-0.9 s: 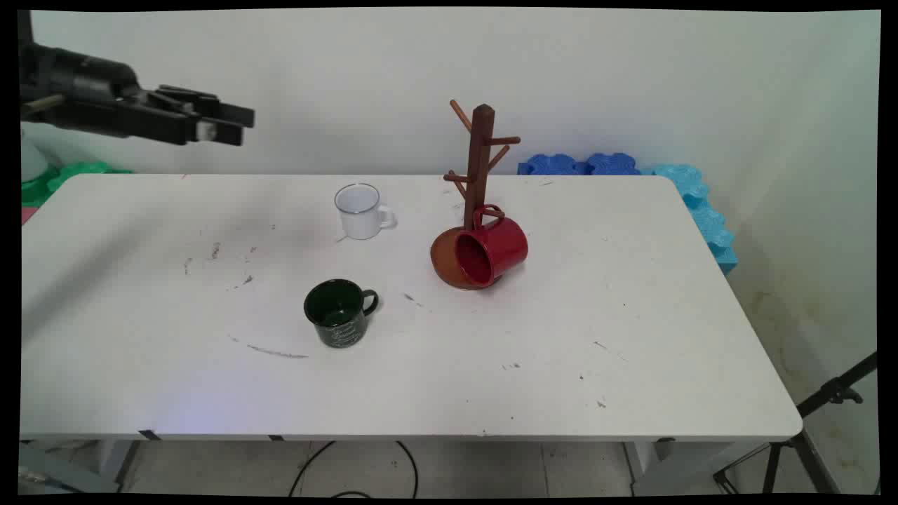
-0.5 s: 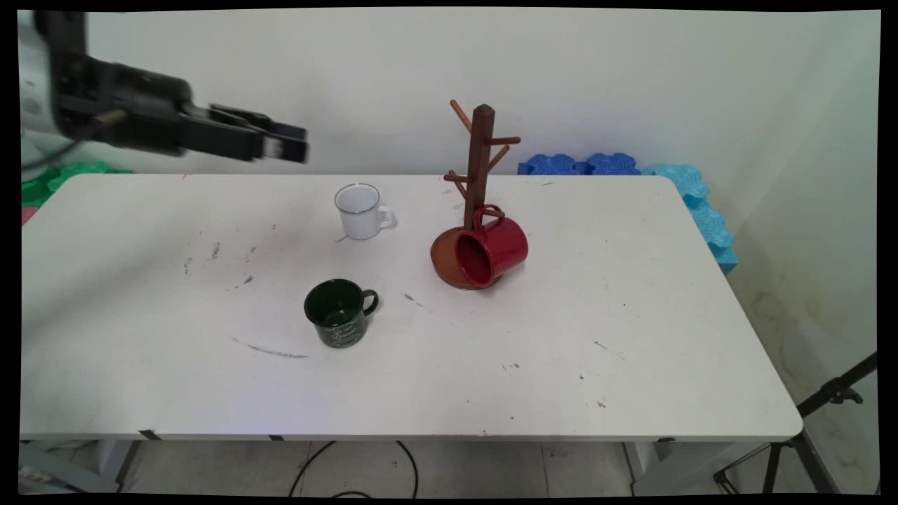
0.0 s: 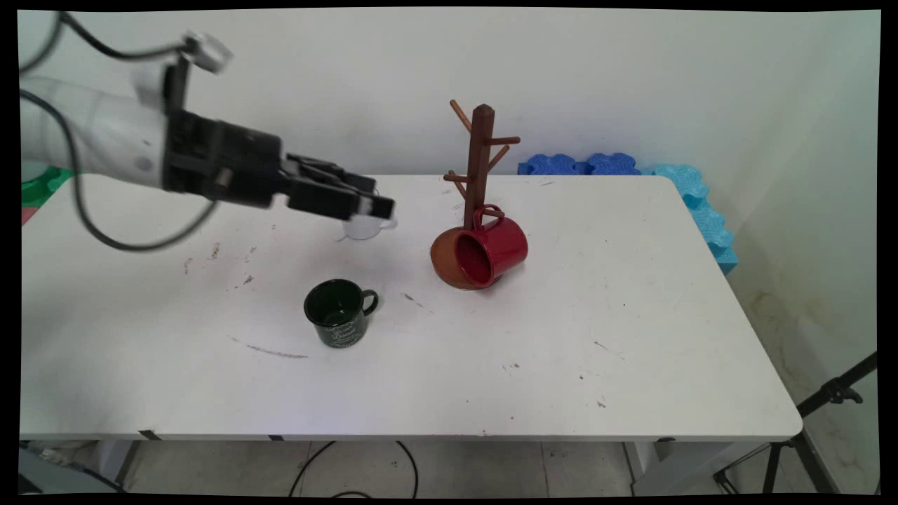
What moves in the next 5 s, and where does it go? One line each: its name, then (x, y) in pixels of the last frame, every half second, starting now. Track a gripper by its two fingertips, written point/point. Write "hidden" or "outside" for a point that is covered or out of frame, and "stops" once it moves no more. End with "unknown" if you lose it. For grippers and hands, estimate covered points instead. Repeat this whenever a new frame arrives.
red mug: (491, 250) (491, 250) (491, 250) (490, 250) (490, 249) (491, 247) (492, 245) (496, 244) (503, 245) (512, 248) (515, 254)
black robot gripper: (393, 209)/(375, 185) (438, 243)/(411, 215) (467, 258)/(438, 224) (478, 271)/(450, 236) (490, 278)/(461, 245) (505, 280)/(476, 250) (514, 278)/(489, 254) (515, 270)/(504, 259) (519, 269)/(512, 262) (526, 273)/(517, 266) (526, 280)/(518, 273)

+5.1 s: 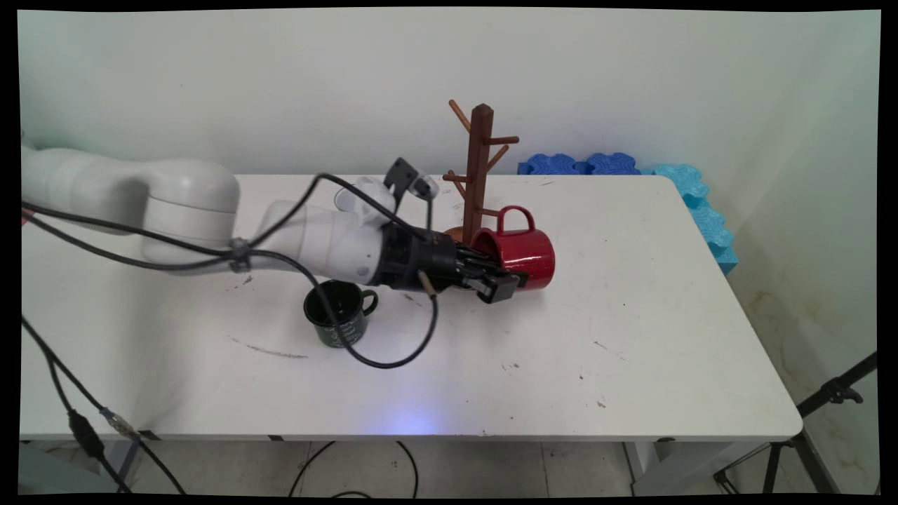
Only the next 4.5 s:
red mug: (515, 255) (514, 246) (434, 234) (389, 217) (359, 202) (341, 209) (335, 220) (335, 234) (339, 243) (345, 251)
black robot gripper: (526, 281)/(518, 274) (523, 274)/(515, 266) (439, 265)/(435, 257) (392, 243)/(388, 235) (353, 230)/(353, 222) (331, 235)/(332, 226) (324, 245)/(326, 237) (324, 257)/(327, 249) (327, 264)/(331, 256) (330, 275)/(336, 258)

